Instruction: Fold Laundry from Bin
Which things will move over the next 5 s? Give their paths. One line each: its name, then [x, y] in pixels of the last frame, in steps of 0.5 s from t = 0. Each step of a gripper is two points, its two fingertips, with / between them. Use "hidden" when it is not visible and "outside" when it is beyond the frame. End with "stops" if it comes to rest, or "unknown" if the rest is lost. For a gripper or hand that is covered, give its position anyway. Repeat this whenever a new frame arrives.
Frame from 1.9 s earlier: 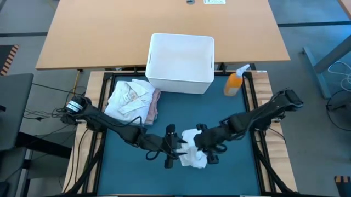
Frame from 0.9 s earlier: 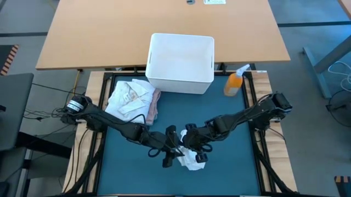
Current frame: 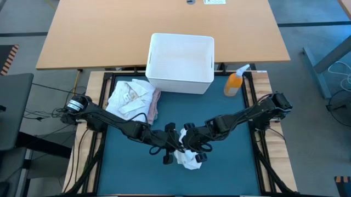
small white cloth: [188, 149] [187, 150] [186, 151] [186, 151] [186, 151] [186, 151] [186, 153] [185, 154] [184, 155] [182, 155] [181, 156]
robot's left gripper: [185, 147]/[185, 148] [178, 158]/[178, 158] [173, 167]/[173, 167] [173, 167]/[173, 167] [173, 167]/[173, 167] [175, 162]/[175, 162] [169, 135]/[169, 135] [169, 158]/[169, 158] [181, 174]/[181, 174] [182, 169]/[182, 169] [184, 166]/[184, 167]
robot's right gripper: [184, 149]/[184, 146] [202, 154]/[199, 148] [201, 160]/[199, 154] [201, 165]/[201, 157] [198, 165]/[198, 159] [201, 159]/[201, 159] [202, 118]/[202, 118] [201, 136]/[201, 136] [198, 156]/[198, 156] [186, 164]/[186, 164] [186, 166]/[186, 166]

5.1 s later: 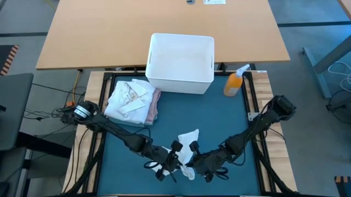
small white cloth: [180, 156] [180, 156] [180, 156] [180, 157] [180, 159] [180, 161] [183, 158] [188, 153] [188, 148] [185, 144] [186, 141]
robot's left gripper: [184, 166]/[184, 167] [186, 164]/[183, 169] [185, 166]/[182, 171] [186, 164]/[183, 169] [186, 165]/[183, 170] [185, 169]/[185, 170] [179, 171]/[179, 171] [190, 152]/[190, 152] [184, 149]/[184, 149] [184, 139]/[184, 139] [184, 136]/[184, 136]
robot's right gripper: [186, 166]/[186, 166] [187, 166]/[187, 166] [188, 167]/[188, 167] [187, 168]/[187, 168] [184, 166]/[184, 166] [185, 168]/[183, 165] [207, 161]/[205, 156] [206, 170]/[204, 165] [205, 166]/[202, 157] [197, 158]/[193, 145] [193, 149]/[192, 137]

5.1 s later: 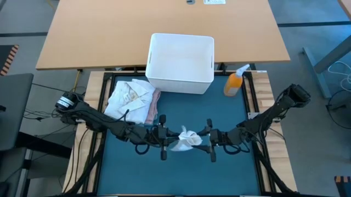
small white cloth: [186, 140] [188, 141] [189, 109] [190, 142] [189, 138] [189, 133] [189, 129] [189, 128] [189, 126] stops
robot's left gripper: [183, 136]/[183, 136] [184, 129]/[184, 129] [186, 116]/[186, 116] [187, 160]/[187, 160] [187, 149]/[187, 149] [185, 128]/[185, 128] [179, 122]/[180, 125] [181, 124]/[182, 127] [184, 132]/[185, 135] [184, 132]/[185, 135] [183, 123]/[185, 126]
robot's right gripper: [192, 147]/[192, 136] [192, 134]/[192, 132] [193, 117]/[193, 116] [191, 161]/[191, 160] [193, 150]/[194, 149] [191, 133]/[191, 132] [191, 126]/[192, 124] [188, 124]/[190, 119] [190, 116]/[192, 112] [191, 116]/[192, 112] [190, 117]/[190, 116]

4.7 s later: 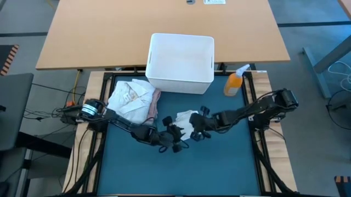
robot's left gripper: [185, 129]/[186, 133] [183, 120]/[184, 123] [179, 109]/[180, 112] [176, 106]/[177, 109] [174, 132]/[175, 136] [173, 132]/[174, 134] [174, 127]/[177, 130] [171, 123]/[176, 125] [177, 125]/[182, 126] [181, 122]/[186, 123] [185, 121]/[189, 123]
robot's right gripper: [189, 121]/[189, 121] [191, 116]/[191, 115] [190, 113]/[190, 113] [192, 115]/[193, 114] [196, 115]/[197, 115] [201, 120]/[202, 120] [201, 120]/[202, 119] [201, 120]/[202, 119] [199, 120]/[200, 120] [199, 121]/[199, 121] [201, 123]/[201, 123]

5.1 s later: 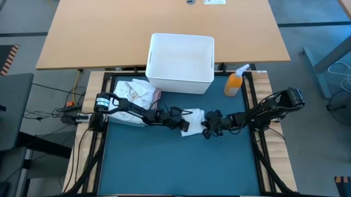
small white cloth: [192, 122] [191, 121] [190, 120] [163, 112] [138, 95] [134, 95] stops
robot's left gripper: [185, 121]/[187, 122] [188, 121]/[188, 121] [190, 119]/[190, 119] [166, 111]/[166, 111] [134, 92]/[134, 92] [127, 92]/[128, 93] [115, 83]/[120, 87] [129, 89]/[131, 93] [136, 98]/[137, 104] stops
robot's right gripper: [201, 123]/[201, 123] [208, 121]/[208, 120] [212, 118]/[213, 117] [212, 119]/[212, 119] [210, 119]/[210, 118] [201, 121]/[201, 121] [185, 121]/[186, 118] [161, 123]/[164, 118] [150, 127]/[152, 119] [152, 125]/[154, 117] [151, 122]/[153, 113]

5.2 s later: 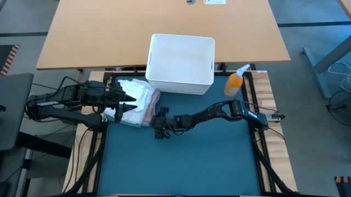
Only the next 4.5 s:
small white cloth: [133, 95] [134, 95] [134, 95] [157, 106] [180, 118] [189, 122] [189, 122] [189, 123] [188, 124] [187, 126]
stack of folded clothes: [131, 102] [132, 103] [132, 103] [155, 113] [177, 124] [186, 128] [186, 128] [185, 129] [185, 129] [183, 132]
robot's left gripper: [137, 99]/[138, 105] [137, 99]/[138, 105] [137, 99]/[138, 105] [137, 101]/[138, 106] [151, 113]/[153, 117] [151, 122]/[153, 124] [156, 125]/[159, 127] [163, 128]/[166, 129] [168, 128]/[171, 130] [170, 131]/[171, 131]
robot's right gripper: [151, 124]/[153, 116] [149, 123]/[151, 115] [153, 118]/[153, 117] [180, 124]/[181, 123] [206, 142]/[206, 140] [213, 156]/[214, 148] [212, 136]/[216, 134] [206, 133]/[210, 132] [197, 136]/[201, 134] [196, 136]/[197, 135]

